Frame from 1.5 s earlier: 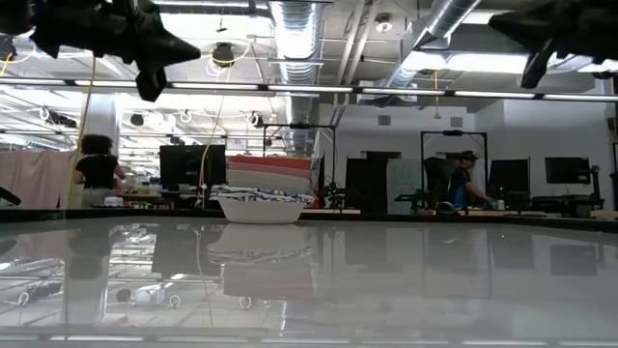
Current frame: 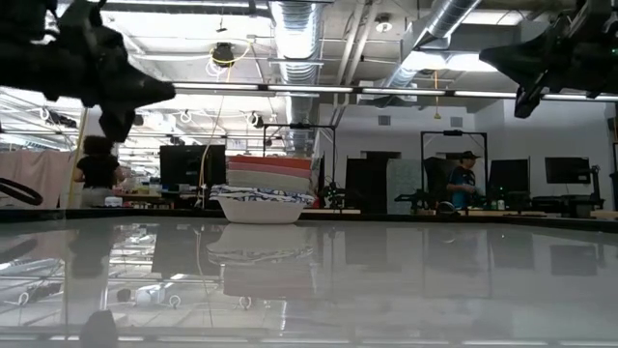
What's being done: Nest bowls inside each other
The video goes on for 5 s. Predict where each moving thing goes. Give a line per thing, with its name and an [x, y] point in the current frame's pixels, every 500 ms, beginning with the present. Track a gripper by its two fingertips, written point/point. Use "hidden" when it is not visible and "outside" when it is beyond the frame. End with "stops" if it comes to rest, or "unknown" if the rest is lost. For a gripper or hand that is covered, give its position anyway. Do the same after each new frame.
robot's left gripper: [174, 89]/[174, 89] [154, 91]/[154, 91] [153, 92]/[153, 92] [157, 95]/[157, 95] [157, 95]/[157, 95] [161, 97]/[161, 97] stops
robot's right gripper: [476, 57]/[476, 57] [474, 73]/[474, 73] [473, 92]/[473, 94] [474, 102]/[473, 106] stops

